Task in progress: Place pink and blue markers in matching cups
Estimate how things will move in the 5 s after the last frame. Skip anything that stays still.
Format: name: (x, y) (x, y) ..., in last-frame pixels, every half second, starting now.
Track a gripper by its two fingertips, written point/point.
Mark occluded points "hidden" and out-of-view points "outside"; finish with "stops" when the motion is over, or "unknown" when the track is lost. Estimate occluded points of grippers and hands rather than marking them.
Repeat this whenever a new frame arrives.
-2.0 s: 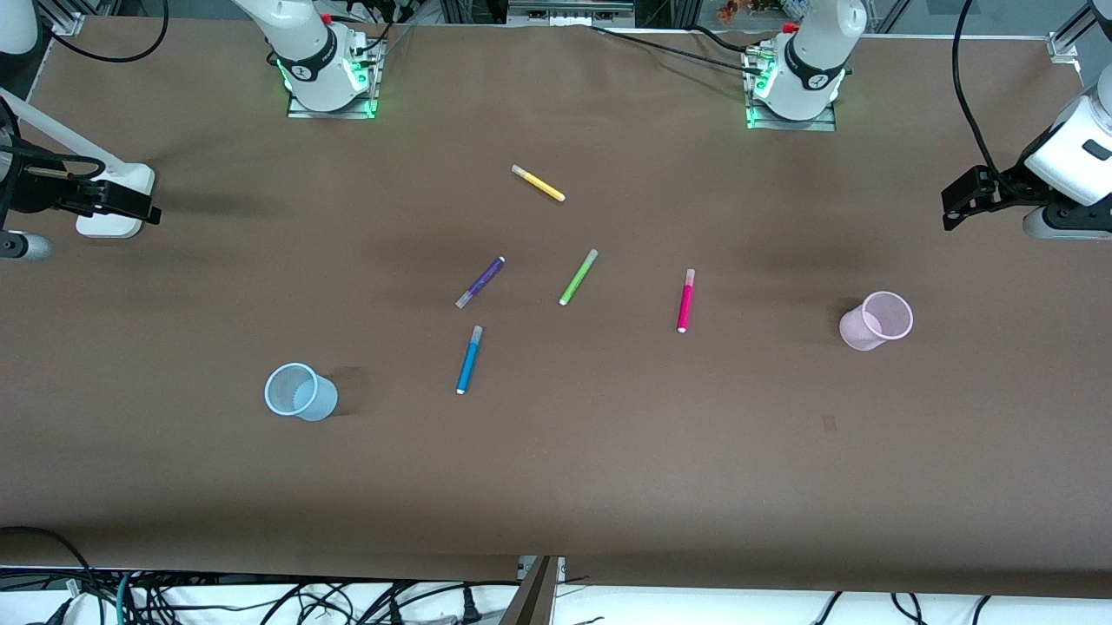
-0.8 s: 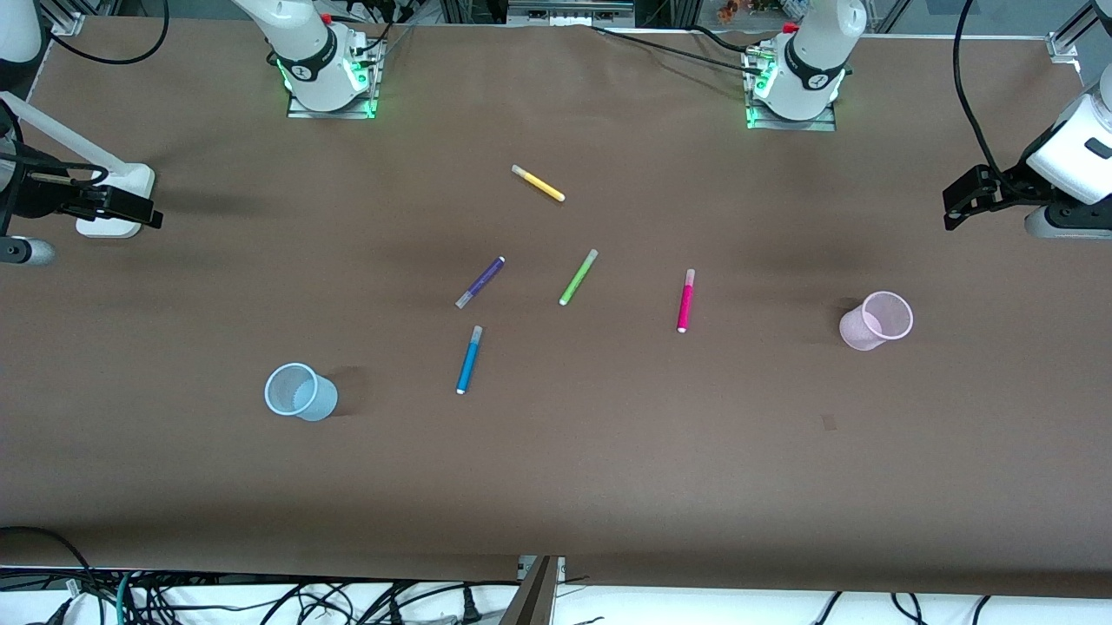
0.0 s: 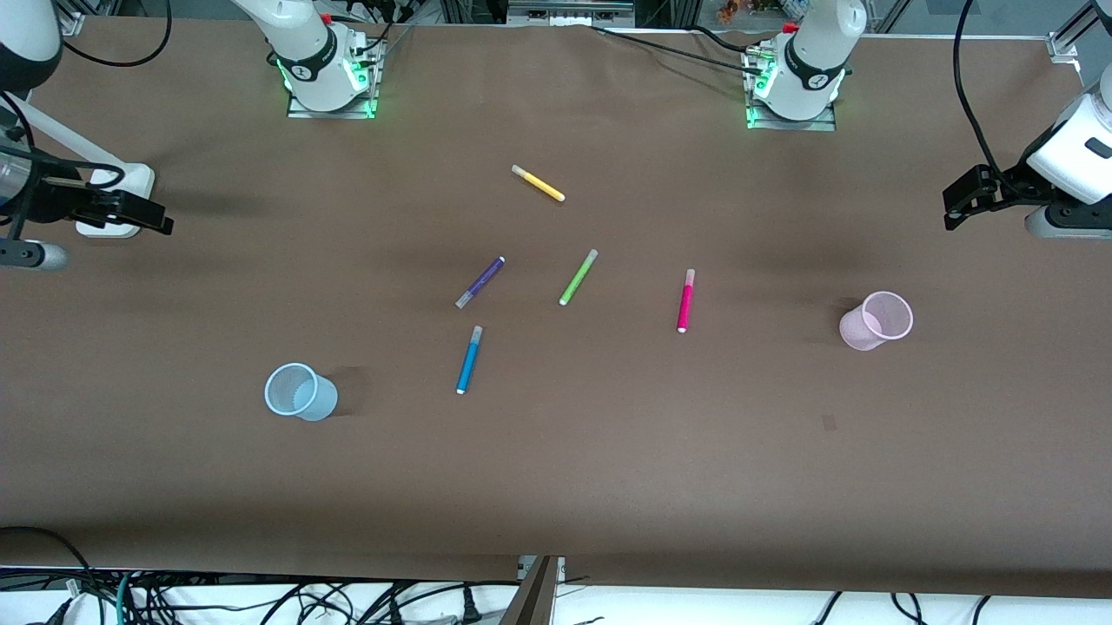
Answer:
blue marker: (469, 359) (469, 359) (469, 359) (469, 359) (469, 359) (469, 359) (467, 361) (464, 364) (418, 366) (337, 363) (287, 375)
robot's left gripper: (951, 225)/(1026, 226) (951, 225)/(1026, 226) (951, 225)/(1026, 226) (951, 225)/(1027, 226) (951, 225)/(1026, 226) (946, 216)/(1021, 218) (943, 203)/(1017, 206) (920, 203)/(989, 208) (827, 263)/(885, 274) (741, 320)/(790, 334) (684, 275)/(727, 291)
robot's right gripper: (109, 222)/(169, 229) (199, 255)/(258, 264) (276, 300)/(329, 312) (341, 330)/(389, 345) (399, 342)/(443, 357) (432, 342)/(473, 358) (448, 344)/(483, 355) (463, 356)/(471, 358) (416, 357)/(425, 360) (331, 356)/(340, 359) (292, 364)/(296, 369)

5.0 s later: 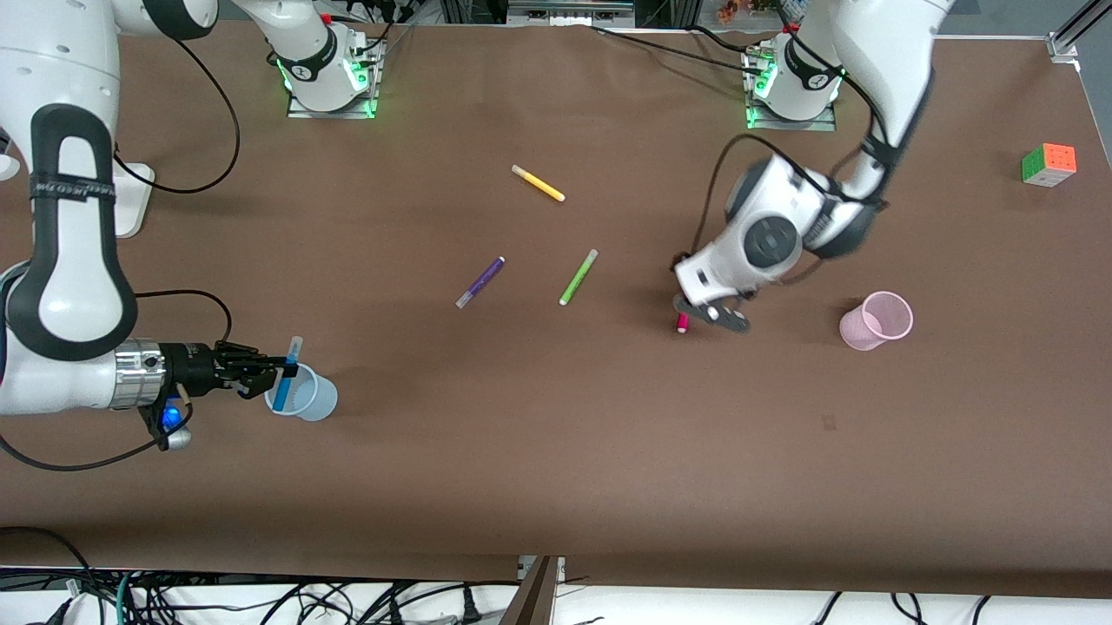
pink marker: (686, 300) (686, 300) (685, 300) (685, 301) (731, 309) hidden hidden hidden hidden (881, 319) (881, 319)
robot's left gripper: (686, 277)/(729, 292) (670, 261)/(710, 278) (675, 276)/(699, 286) (688, 283)/(696, 286) (754, 281)/(762, 286) (879, 281)/(888, 288) (944, 288)/(950, 296) (936, 288)/(941, 296) (929, 281)/(946, 305) (931, 272)/(974, 315) (943, 253)/(1004, 280)
robot's right gripper: (292, 364)/(296, 369) (301, 364)/(304, 370) (288, 356)/(295, 372) (219, 331)/(242, 356) (109, 243)/(167, 253) (123, 207)/(181, 217) stops

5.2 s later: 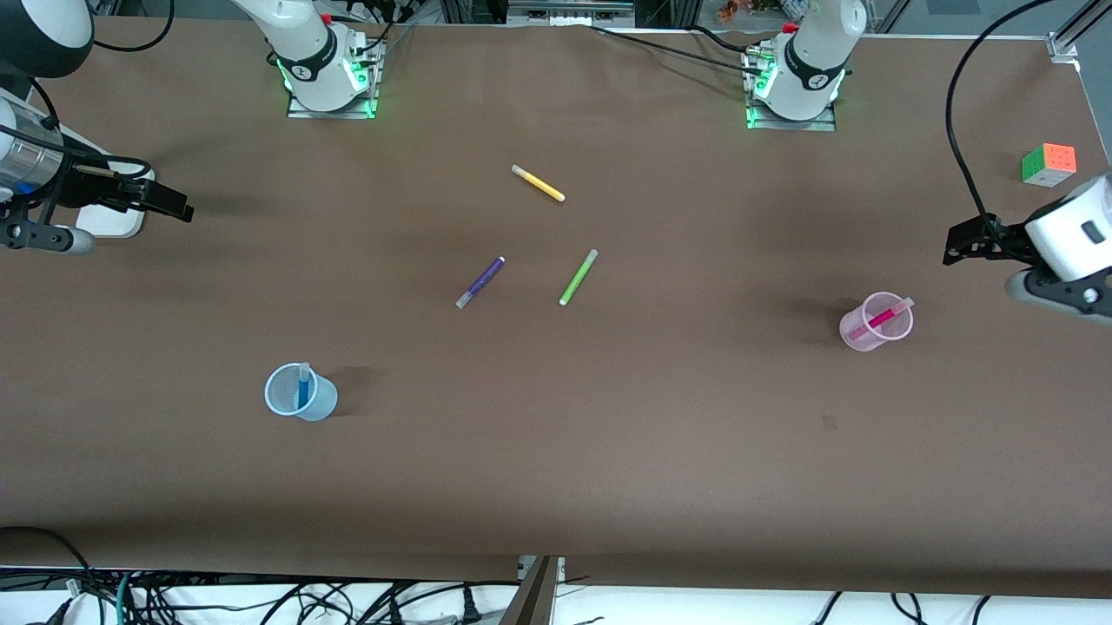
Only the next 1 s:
robot's left gripper: (950, 259)/(1019, 279) (943, 242)/(1015, 248) (934, 241)/(1006, 249)

